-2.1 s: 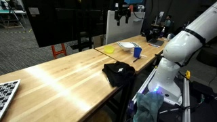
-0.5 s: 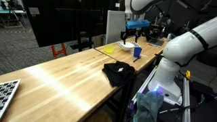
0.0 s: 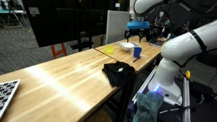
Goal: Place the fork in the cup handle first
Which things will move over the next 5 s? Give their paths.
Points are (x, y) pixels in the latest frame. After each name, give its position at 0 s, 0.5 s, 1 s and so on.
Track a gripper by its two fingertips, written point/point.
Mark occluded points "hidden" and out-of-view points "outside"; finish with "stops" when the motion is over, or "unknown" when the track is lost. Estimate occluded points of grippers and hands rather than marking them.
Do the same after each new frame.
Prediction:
gripper: (139, 42)/(128, 43) (138, 43)/(128, 43) (138, 43)/(127, 43) (134, 46)/(124, 44) (134, 51)/(125, 48) (134, 54)/(126, 52) (133, 59)/(125, 57) (135, 61)/(127, 59) (137, 61)/(130, 59) (138, 61)/(130, 59) (134, 60)/(127, 57)

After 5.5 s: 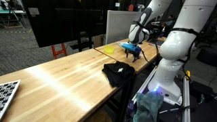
gripper: (134, 60)/(127, 57) (137, 58)/(129, 56) (138, 57)/(130, 55) (138, 57)/(130, 55) (138, 57)/(130, 55) (140, 61)/(133, 59) (139, 59)/(132, 58) (137, 60)/(130, 57) stops

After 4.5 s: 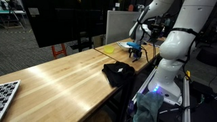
black plastic fork: (136, 59) (136, 59) (136, 59) (136, 59) (135, 59) (135, 59) (136, 59) (138, 58) (141, 53) (146, 48) (151, 44)
gripper: (136, 60)/(130, 57) (136, 61)/(130, 58) (136, 60)/(131, 58) (136, 60)/(132, 59) (136, 60)/(133, 59) (134, 60)/(134, 59) (135, 60)/(134, 60) (138, 59)/(137, 59) (141, 54)/(140, 54) (147, 47)/(146, 47) (152, 43)/(151, 43)

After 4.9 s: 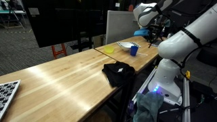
black plastic fork: (151, 44) (152, 41) (149, 41) (145, 40) (140, 40) (137, 43) (137, 45) (137, 48) (138, 49) (140, 49) (152, 50)
blue plastic cup: (134, 51) (134, 51) (134, 51) (134, 51) (134, 51) (134, 51) (134, 51) (134, 51) (136, 52) (139, 52) (150, 53)
gripper: (152, 43)/(151, 43) (153, 36)/(152, 36) (149, 38)/(148, 38) (146, 39)/(145, 39) (141, 38)/(140, 38) (138, 41)/(137, 41) (137, 44)/(137, 44) (138, 47)/(137, 46) (140, 48)/(136, 48) (141, 48)/(136, 48) (145, 45)/(141, 45)

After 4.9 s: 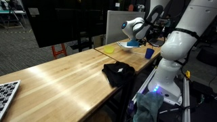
gripper: (145, 45)/(140, 45) (147, 43)/(142, 43) (147, 43)/(143, 43) (147, 43)/(143, 43) (147, 43)/(143, 43) (147, 43)/(143, 43) (147, 43)/(143, 43) (147, 43)/(143, 43) (147, 43)/(143, 43) (144, 42)/(140, 41) (133, 37)/(129, 35)

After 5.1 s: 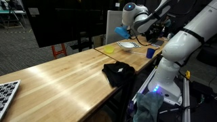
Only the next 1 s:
gripper: (130, 37)/(126, 35) (119, 41)/(115, 37) (112, 46)/(108, 42)

